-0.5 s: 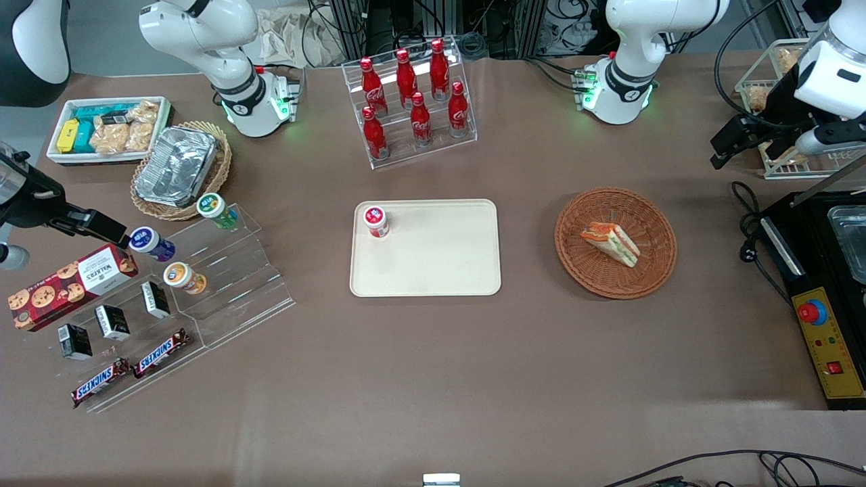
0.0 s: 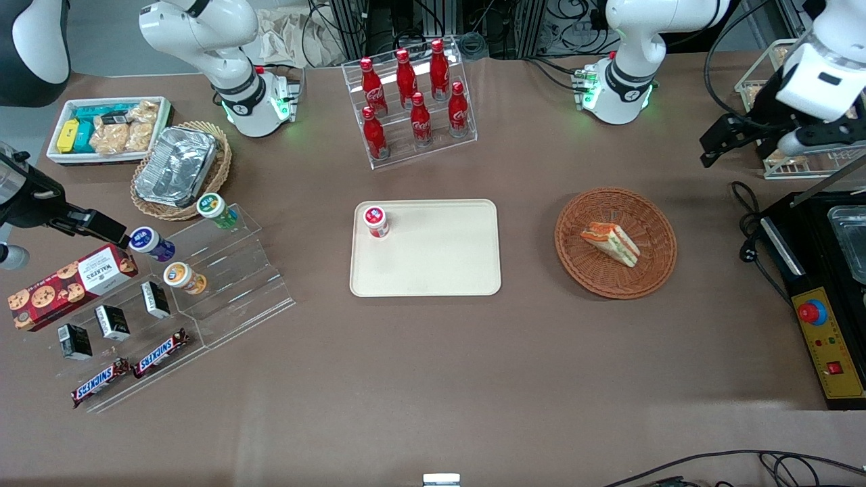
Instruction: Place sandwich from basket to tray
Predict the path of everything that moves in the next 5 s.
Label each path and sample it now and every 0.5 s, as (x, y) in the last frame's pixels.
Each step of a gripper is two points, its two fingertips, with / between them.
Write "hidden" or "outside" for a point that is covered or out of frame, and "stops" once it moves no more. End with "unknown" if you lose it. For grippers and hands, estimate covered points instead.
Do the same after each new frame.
wrapped triangular sandwich: (610, 242) (610, 242) (610, 242) (610, 242) (610, 242) (610, 242) (610, 242) (610, 242) (612, 239) (624, 235) (643, 229)
gripper: (706, 165)/(755, 158) (670, 175)/(716, 169) (627, 210)/(661, 191) (613, 234)/(637, 207) (609, 238)/(632, 211) (606, 251)/(626, 224) (604, 250)/(624, 224) (606, 248)/(620, 230) (611, 244)/(617, 237) (627, 238)/(632, 232) (650, 230)/(656, 225)

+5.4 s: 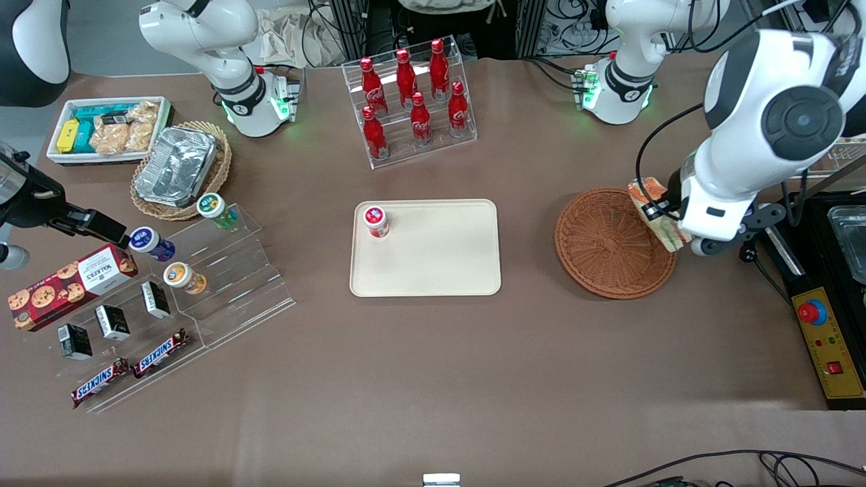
wrapped triangular sandwich: (659, 214) (648, 212) (597, 235) (547, 251) (522, 251) (497, 250) (478, 249) stops
gripper: (662, 210)/(668, 206) (648, 205)/(655, 202) (595, 223)/(602, 221) (535, 235)/(542, 234) (489, 227)/(495, 227) (472, 232)/(478, 232) (470, 238)/(478, 238) (480, 243)/(514, 243) (540, 241)/(584, 238) (616, 234)/(664, 228) (654, 220)/(706, 215)

